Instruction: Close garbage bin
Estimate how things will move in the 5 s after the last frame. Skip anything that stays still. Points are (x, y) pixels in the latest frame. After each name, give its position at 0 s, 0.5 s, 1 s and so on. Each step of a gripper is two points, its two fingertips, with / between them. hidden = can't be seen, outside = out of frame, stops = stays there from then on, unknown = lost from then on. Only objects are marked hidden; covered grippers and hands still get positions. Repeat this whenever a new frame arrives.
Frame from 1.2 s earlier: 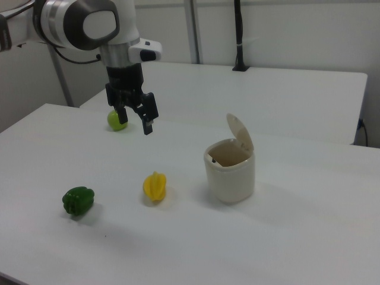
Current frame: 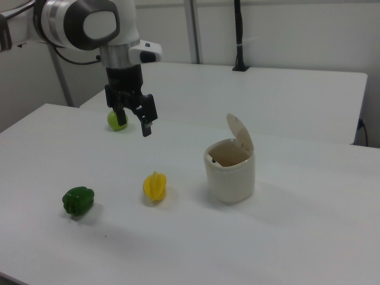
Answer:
cream garbage bin lid: (240, 133) (240, 133) (240, 133) (240, 133) (240, 133) (240, 133) (240, 133) (240, 133) (240, 133) (238, 136) (235, 140)
gripper: (148, 135)/(126, 126) (148, 136)/(127, 127) (144, 135)/(134, 131) (143, 132)/(140, 130) (152, 121)/(149, 120) (176, 94)/(174, 92) (203, 73)/(201, 71) (230, 82)/(228, 79) (247, 106)/(245, 104) (247, 113)/(245, 111) (240, 127)/(238, 125)

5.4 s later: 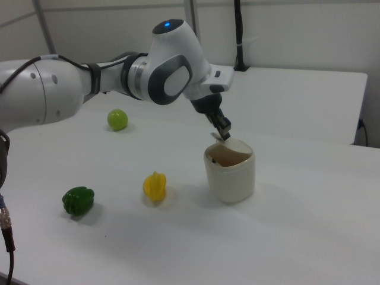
cream garbage bin lid: (232, 144) (230, 150) (230, 152) stops
gripper: (229, 137)/(227, 135) (220, 145)/(218, 143) (219, 152)/(217, 150) (219, 153)/(217, 151) (219, 154)/(217, 152) (220, 151)/(218, 149) (205, 139)/(202, 137) (164, 134)/(159, 131) (137, 132)/(130, 129) (132, 136)/(114, 130) (130, 140)/(106, 133)

